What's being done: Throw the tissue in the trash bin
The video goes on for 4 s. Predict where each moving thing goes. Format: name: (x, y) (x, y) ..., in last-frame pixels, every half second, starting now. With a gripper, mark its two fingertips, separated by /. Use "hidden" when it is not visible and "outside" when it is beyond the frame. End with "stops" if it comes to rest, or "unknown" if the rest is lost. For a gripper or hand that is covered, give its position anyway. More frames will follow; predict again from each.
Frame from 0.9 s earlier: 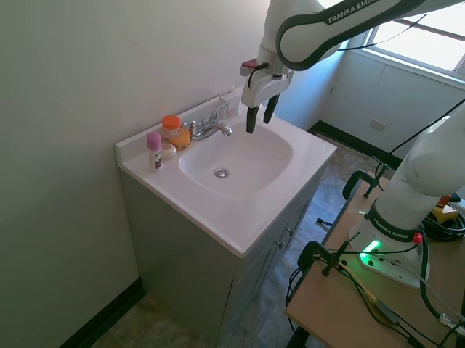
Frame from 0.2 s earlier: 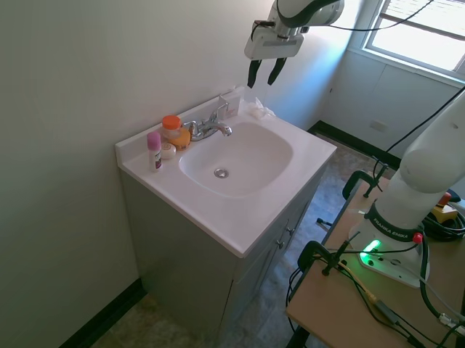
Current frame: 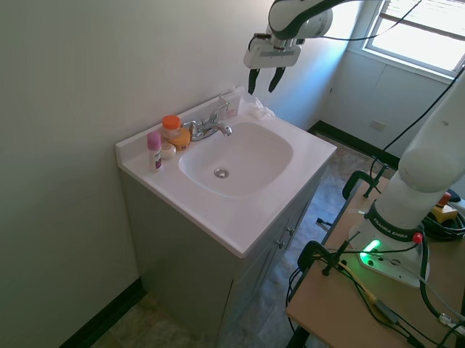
crumpled white tissue: (259, 110) (259, 110) (259, 110) (261, 111) (266, 109) (277, 108) (294, 111) (291, 113) hidden
gripper: (272, 91)/(254, 93) (272, 102)/(253, 103) (265, 107)/(247, 107) (264, 109)/(250, 109) (261, 109)/(254, 108) (274, 103)/(273, 103) (289, 112)/(289, 112) (286, 113)/(285, 113) (288, 108)/(281, 107)

